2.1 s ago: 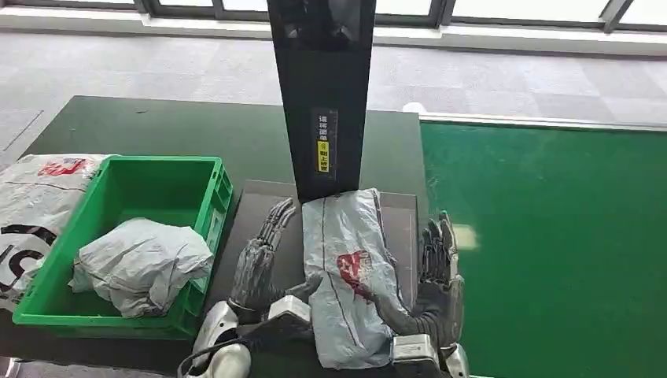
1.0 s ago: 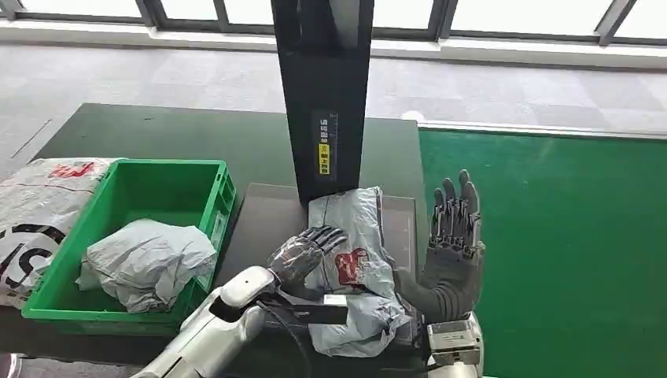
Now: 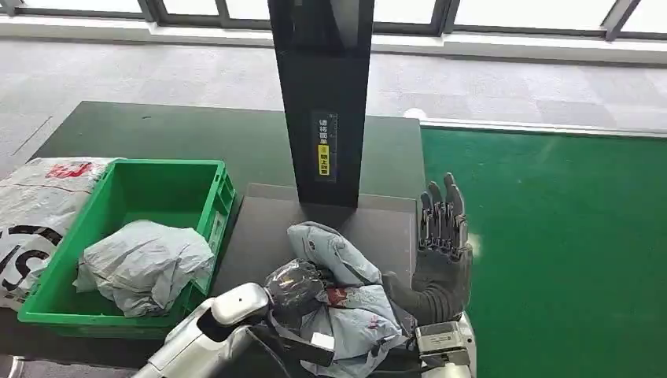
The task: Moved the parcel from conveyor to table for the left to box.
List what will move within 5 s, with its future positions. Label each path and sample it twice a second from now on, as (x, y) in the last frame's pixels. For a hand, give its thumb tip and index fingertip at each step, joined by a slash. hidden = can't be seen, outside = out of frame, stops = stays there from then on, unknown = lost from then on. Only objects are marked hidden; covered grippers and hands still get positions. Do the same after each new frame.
grey mailer parcel with bold red logo: (347, 300) (336, 293) (285, 220) (210, 202) (137, 190) (120, 192) (115, 197) stops
left robot hand: (325, 306)/(331, 280) (311, 304)/(319, 279) (260, 236)/(247, 211) (193, 246)/(172, 209) (139, 211)/(120, 190) (132, 201)/(99, 178) (135, 201)/(85, 169) (131, 205)/(62, 166) (114, 216)/(26, 171) (105, 232)/(24, 176) (107, 254)/(72, 182)
right robot hand: (387, 276)/(425, 194) (388, 280)/(428, 196) (393, 294)/(437, 209) (396, 294)/(441, 211) (387, 298)/(430, 211) (384, 302)/(428, 215) (383, 307)/(429, 221) (383, 310)/(430, 225) (385, 311)/(432, 227) (398, 304)/(446, 227) (427, 288)/(479, 224)

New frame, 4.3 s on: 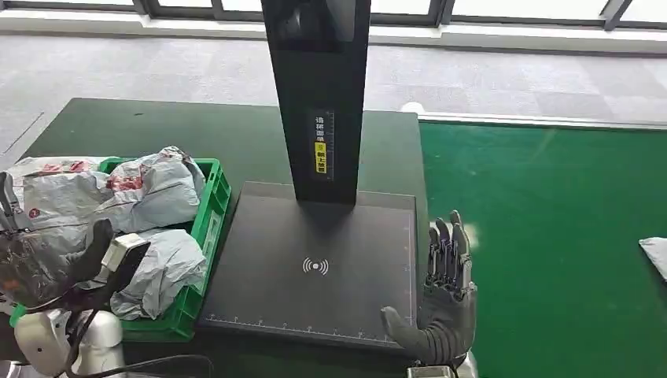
grey mailer parcel with faint red print: (662, 261) (661, 266) (660, 270) (658, 274) (657, 279) (655, 283) (653, 286) (650, 287) (648, 289) (644, 291) (640, 293)
left robot hand: (104, 222)/(5, 173) (106, 245)/(53, 180) (108, 268)/(100, 186) (111, 285)/(140, 192) (121, 280)/(147, 198) (131, 275)/(154, 204) (144, 271)/(165, 207) (157, 268)/(178, 208) (171, 264)/(191, 210) (179, 261)/(197, 210) (181, 259)/(200, 209)
right robot hand: (387, 311)/(432, 228) (416, 294)/(466, 225) (445, 278)/(499, 222) (475, 267)/(533, 224) (512, 281)/(570, 242) (548, 296)/(606, 260) (559, 306)/(619, 269) (564, 314)/(625, 275) (568, 323)/(632, 282) (568, 332)/(620, 294) (598, 315)/(637, 288)

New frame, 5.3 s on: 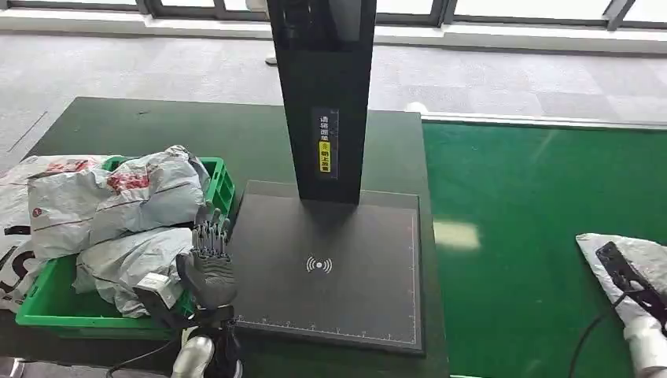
grey mailer parcel with faint red print: (638, 294) (634, 295) (629, 299) (621, 306) (611, 308) (587, 306) (559, 299) (558, 277) (557, 255) (512, 225) (421, 198)
left robot hand: (180, 258)/(200, 209) (182, 257)/(202, 208) (189, 253)/(209, 206) (199, 249)/(219, 204) (203, 248)/(222, 204) (203, 250)/(222, 207) (204, 250)/(224, 207) (205, 250)/(225, 207) (205, 250)/(225, 207) (201, 249)/(222, 203) (194, 248)/(217, 197)
right robot hand: (628, 294)/(660, 277) (634, 307)/(663, 290) (631, 323)/(663, 309) (618, 335)/(657, 326) (608, 335)/(644, 326) (591, 338)/(615, 324) (569, 333)/(592, 318) (568, 317)/(590, 303) (566, 302)/(589, 287) (528, 283)/(552, 266) (448, 262)/(474, 237)

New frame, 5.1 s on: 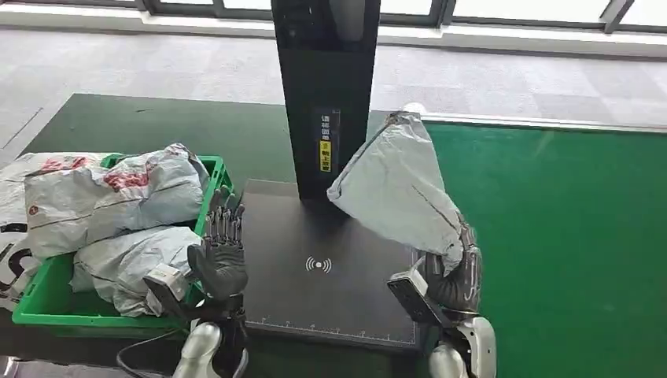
grey mailer parcel with faint red print: (403, 192) (382, 202) (362, 212) (346, 254) (344, 270) (344, 270) (346, 271) (347, 271) (353, 276) (363, 283) (359, 291)
left robot hand: (193, 247)/(216, 195) (151, 255)/(177, 181) (109, 262)/(139, 167) (109, 261)/(138, 167) (126, 258)/(153, 169) (190, 252)/(197, 174) (305, 269)/(284, 195) (353, 296)/(345, 231) (364, 308)/(369, 260) (371, 312)/(382, 284) (375, 316)/(385, 293)
right robot hand: (431, 258)/(459, 231) (415, 264)/(440, 238) (398, 269)/(421, 244) (382, 289)/(410, 222) (366, 282)/(411, 220) (388, 285)/(431, 224) (434, 294)/(465, 226) (449, 287)/(478, 216) (447, 282)/(475, 211) (443, 278)/(469, 209) (441, 274)/(467, 207)

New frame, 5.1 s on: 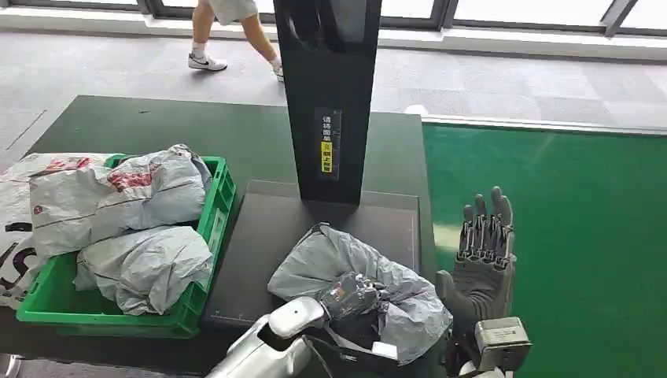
grey mailer parcel with faint red print: (357, 292) (308, 230) (216, 185) (93, 157) (48, 146) (70, 166) (127, 220) (148, 211) stops
left robot hand: (375, 316)/(386, 293) (298, 263)/(302, 234) (198, 233)/(192, 202) (87, 218)/(61, 199) (43, 206)/(8, 190) (72, 202)/(40, 179) (179, 212)/(152, 188) (212, 211)/(189, 183) (214, 203)/(183, 171) (217, 196)/(177, 159) (200, 193)/(145, 149)
right robot hand: (441, 274)/(467, 207) (448, 289)/(482, 222) (446, 293)/(484, 223) (444, 289)/(482, 218) (442, 288)/(479, 216) (437, 289)/(474, 216) (432, 289)/(468, 215) (429, 285)/(464, 211) (434, 287)/(470, 214) (439, 288)/(477, 217) (445, 290)/(484, 220)

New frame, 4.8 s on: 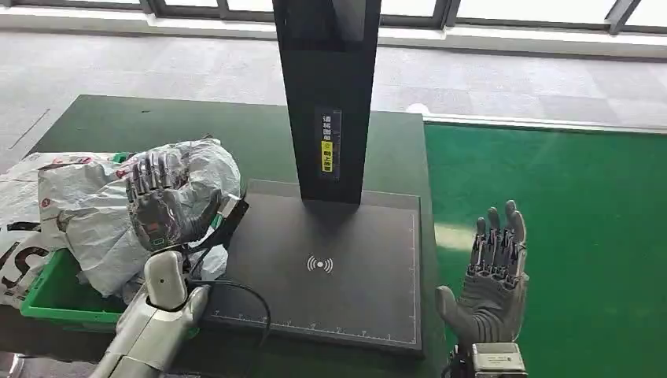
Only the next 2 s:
left robot hand: (218, 192)/(173, 152) (173, 193)/(104, 144) (134, 200)/(56, 143) (123, 233)/(99, 172) (128, 264)/(144, 182)
right robot hand: (442, 289)/(480, 219) (450, 290)/(490, 222) (459, 291)/(501, 226) (472, 292)/(515, 230) (473, 297)/(515, 232)

